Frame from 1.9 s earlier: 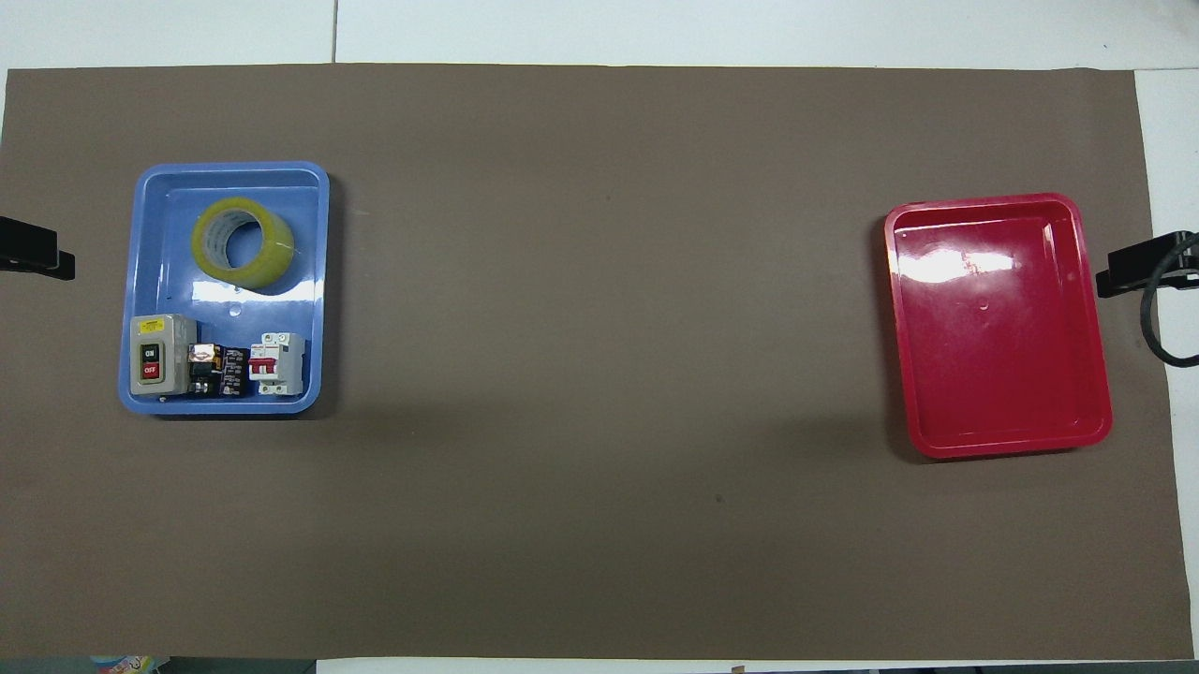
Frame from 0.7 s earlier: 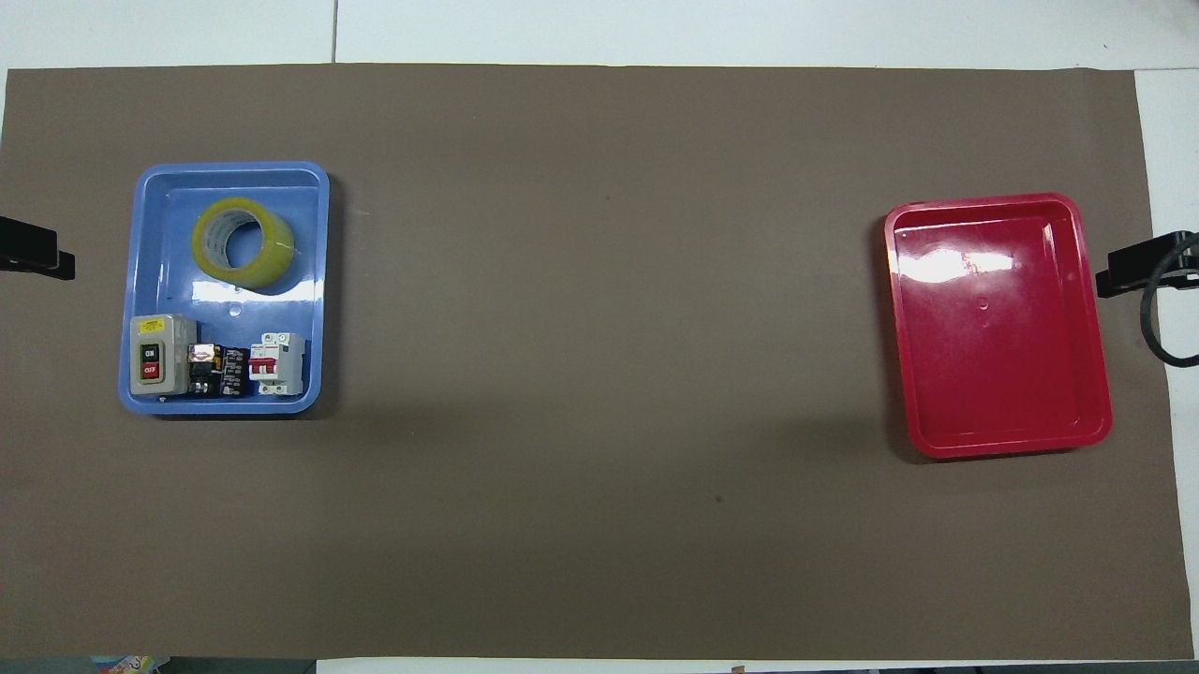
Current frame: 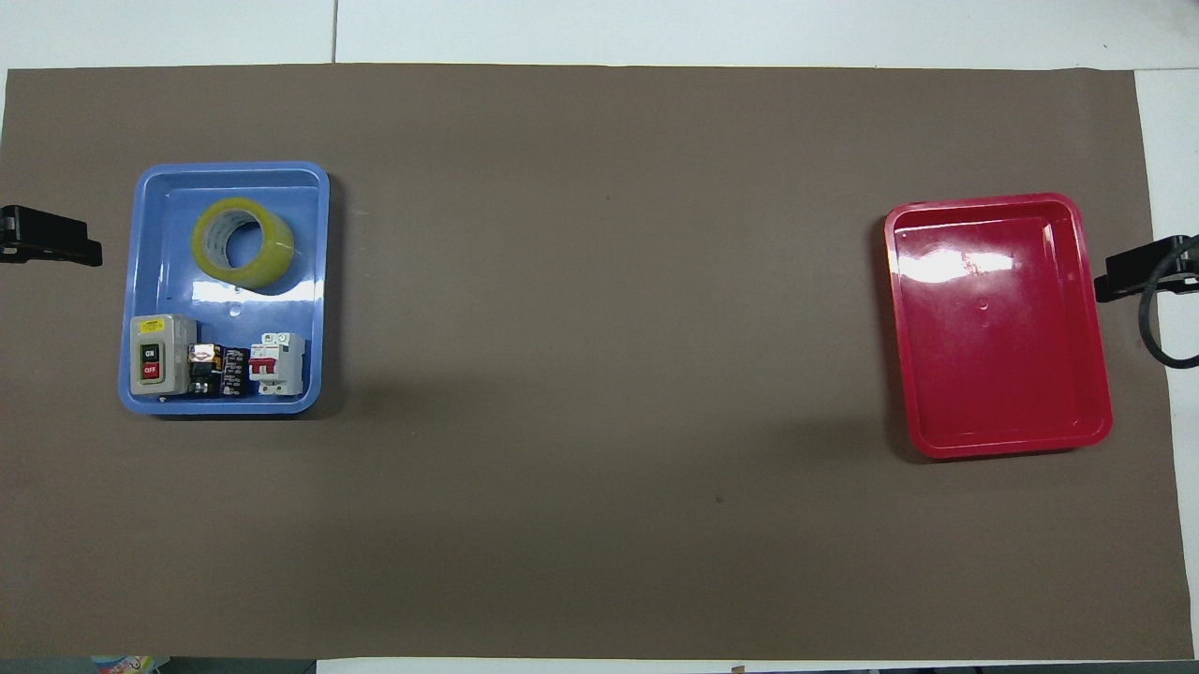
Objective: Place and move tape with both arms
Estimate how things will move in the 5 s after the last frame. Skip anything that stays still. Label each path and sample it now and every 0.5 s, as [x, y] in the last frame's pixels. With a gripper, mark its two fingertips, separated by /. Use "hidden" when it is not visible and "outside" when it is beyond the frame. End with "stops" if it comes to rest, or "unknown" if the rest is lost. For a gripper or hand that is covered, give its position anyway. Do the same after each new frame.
yellow tape roll: [244, 243] [244, 243] [244, 243] [241, 244] [228, 248] [268, 253] [462, 280] [604, 320] hidden hidden [626, 331]
robot's left gripper: [79, 253]/outside [166, 232]/[86, 243] [221, 226]/[152, 232] [225, 234]/[161, 239] [209, 240]/[194, 241] [193, 245]/[176, 246] [447, 279]/[432, 282] [590, 322]/[575, 325] [607, 337]/[592, 340] [588, 302]/[534, 318] [384, 280]/[300, 297]
robot's right gripper: outside/[1106, 288] [1182, 280]/[1083, 279] [1175, 283]/[1077, 282] [1162, 285]/[1064, 286] [1162, 285]/[1064, 286] [1162, 285]/[1064, 285] outside/[1138, 272] outside/[1133, 277] outside/[1123, 278] [1192, 274]/[1095, 274] [890, 253]/[799, 254]

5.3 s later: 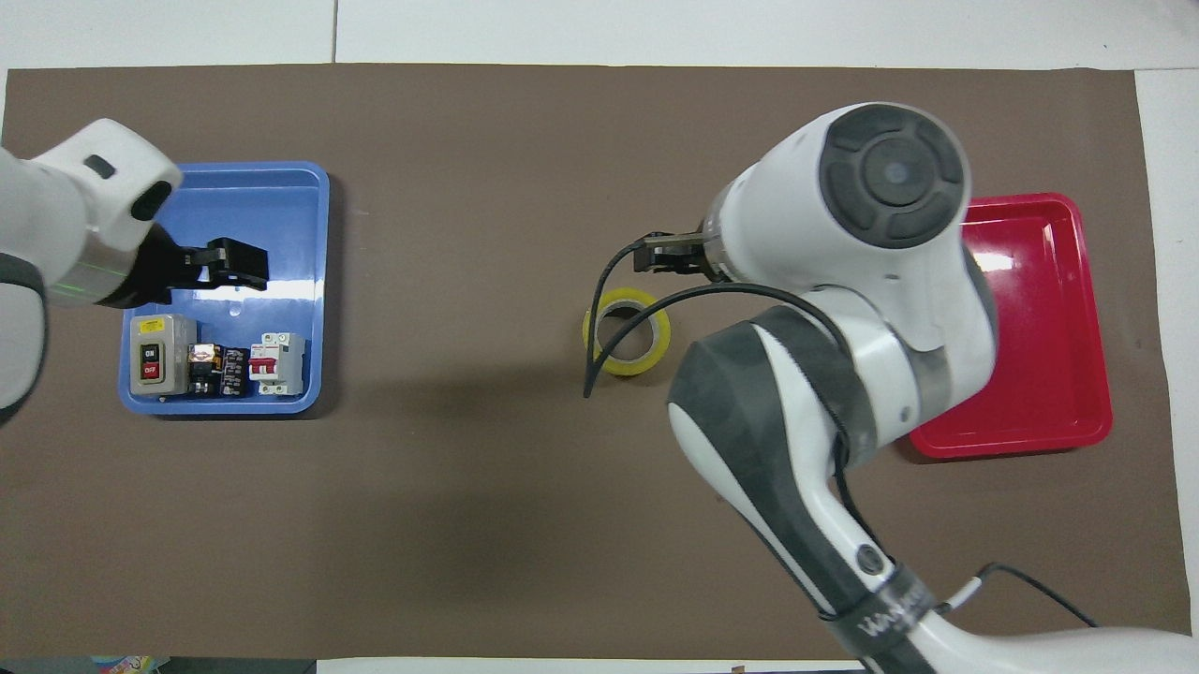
yellow tape roll: [626, 331] [626, 331] [626, 331] [627, 331] [678, 303] [824, 261] [979, 263] [1001, 295] [996, 306] stops
robot's left gripper: [258, 276]/[169, 290] [105, 255]/[5, 270] [88, 265]/outside [55, 266]/outside stops
robot's right gripper: [741, 261]/[657, 262] [695, 283]/[623, 284] [694, 318]/[634, 320] [684, 325]/[645, 326] [684, 316]/[670, 317] [916, 240]/[899, 242] [1032, 252]/[1016, 255] [1053, 286]/[1038, 288] [1041, 295]/[1026, 298] [1079, 280]/[1017, 291] [1149, 242]/[1061, 253]

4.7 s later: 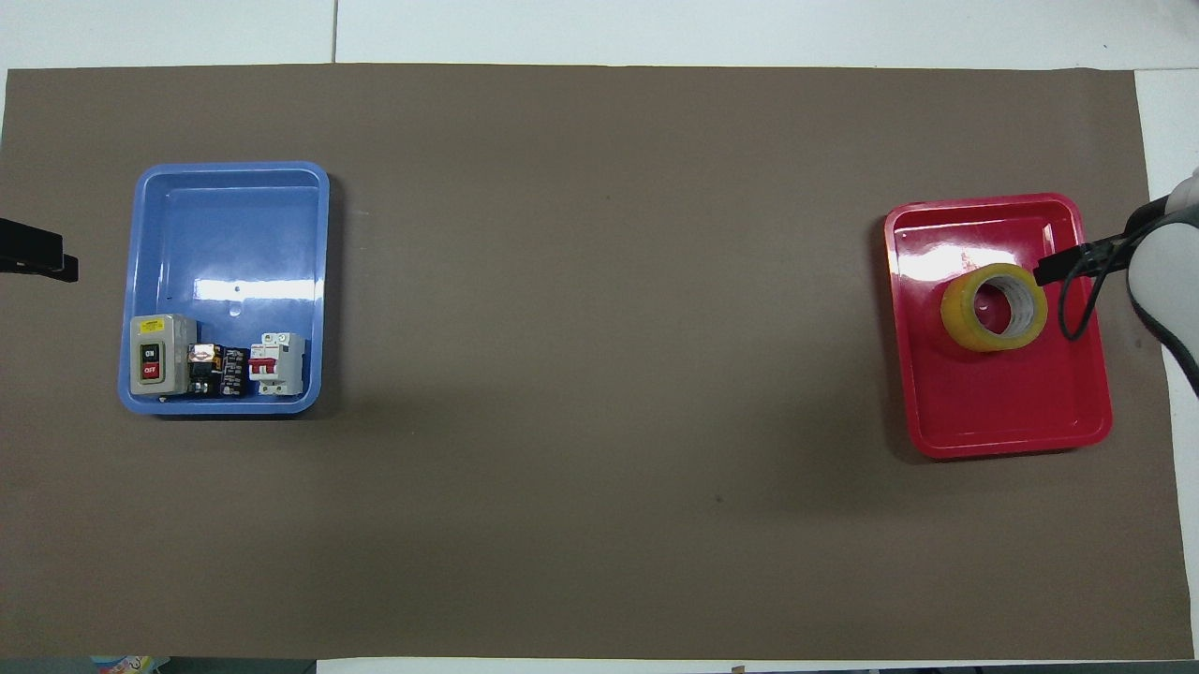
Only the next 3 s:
robot's right gripper: [1115, 260]/[1041, 275] [1167, 245]/[1068, 254] outside/[1134, 293] outside/[1134, 306] outside/[1133, 292] stops

